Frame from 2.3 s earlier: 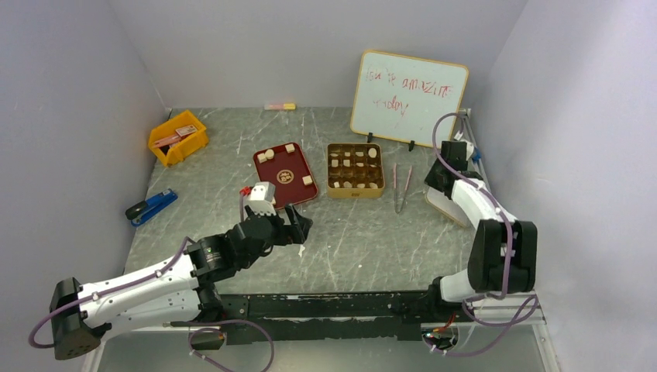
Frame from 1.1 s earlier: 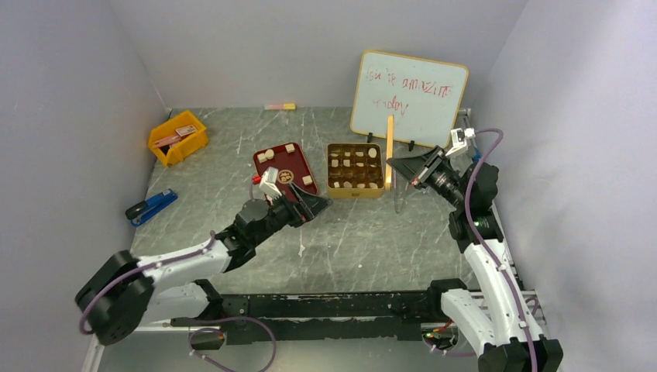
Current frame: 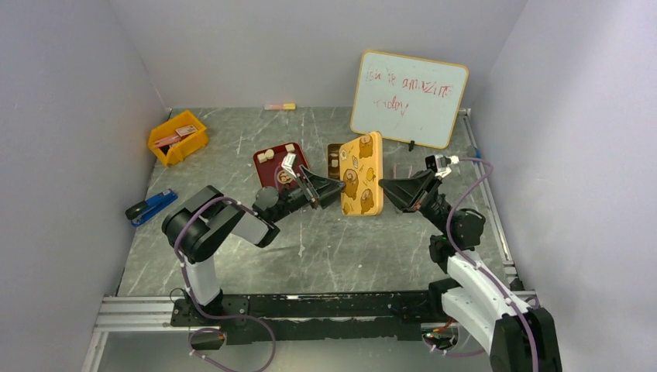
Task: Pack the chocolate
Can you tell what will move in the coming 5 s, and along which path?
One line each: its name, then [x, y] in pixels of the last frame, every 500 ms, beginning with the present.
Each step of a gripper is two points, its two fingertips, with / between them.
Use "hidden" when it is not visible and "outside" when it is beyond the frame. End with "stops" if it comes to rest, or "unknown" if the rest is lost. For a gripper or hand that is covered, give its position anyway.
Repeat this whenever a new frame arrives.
yellow tin lid with bear pictures: [361, 175] [354, 181] [351, 181] [347, 176] [347, 177] [349, 180] [351, 178] [349, 170] [347, 163] stops
robot's left gripper: [345, 192]/[345, 183] [345, 191]/[345, 183] [339, 190]/[339, 184] [326, 175]/[326, 174] [327, 180]/[327, 179] [327, 179]/[327, 178] [330, 173]/[330, 172] [331, 163]/[331, 162] [330, 153]/[330, 152] stops
robot's right gripper: [379, 180]/[379, 180] [371, 184]/[371, 184] [372, 184]/[372, 185] [379, 175]/[378, 176] [367, 186]/[367, 189] [365, 183]/[367, 187] [369, 179]/[372, 183] [372, 171]/[376, 175] [374, 168]/[377, 172] [372, 165]/[374, 169] [374, 163]/[376, 166]

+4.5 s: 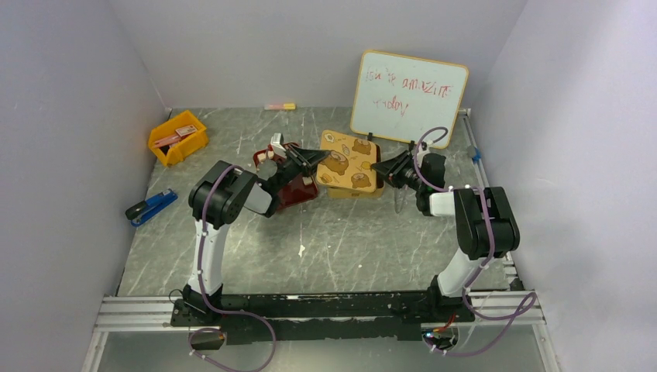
robot's left gripper: [330, 153]/[330, 152] [332, 155]/[332, 153] [335, 166]/[334, 161] [332, 166]/[331, 161] [329, 165]/[329, 159] [327, 163]/[327, 158] stops

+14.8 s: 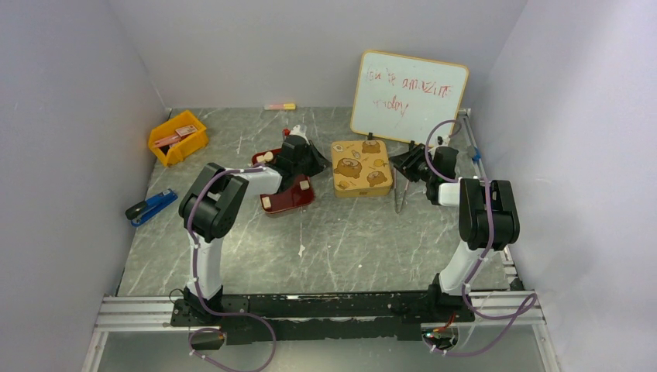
robot's left gripper: [331, 165]/[331, 165] [334, 158]/[334, 158] [335, 156]/[335, 156] [335, 156]/[335, 156] [335, 156]/[335, 156] [337, 158]/[337, 158] [332, 156]/[332, 156] [321, 145]/[322, 145] stops
robot's right gripper: [391, 158]/[395, 164] [386, 158]/[391, 164] [386, 158]/[392, 164] [385, 161]/[391, 166] [384, 161]/[389, 165] [374, 164]/[378, 166] [372, 162]/[379, 167] [371, 157]/[378, 163] stops

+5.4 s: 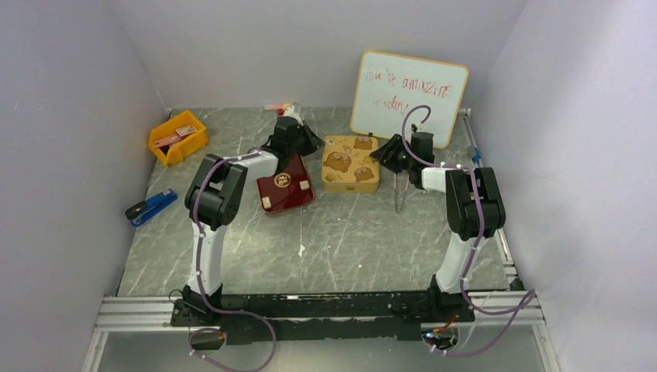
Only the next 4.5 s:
robot's left gripper: [324, 144]/[324, 144] [328, 143]/[328, 143] [335, 141]/[335, 141] [340, 148]/[340, 148] stops
robot's right gripper: [371, 155]/[379, 161] [372, 155]/[379, 160] [372, 155]/[380, 160] [373, 155]/[381, 160] [373, 155]/[382, 160] [378, 149]/[388, 154] [379, 136]/[379, 136] [376, 147]/[376, 147] [375, 147]/[376, 147] [378, 180]/[378, 180]

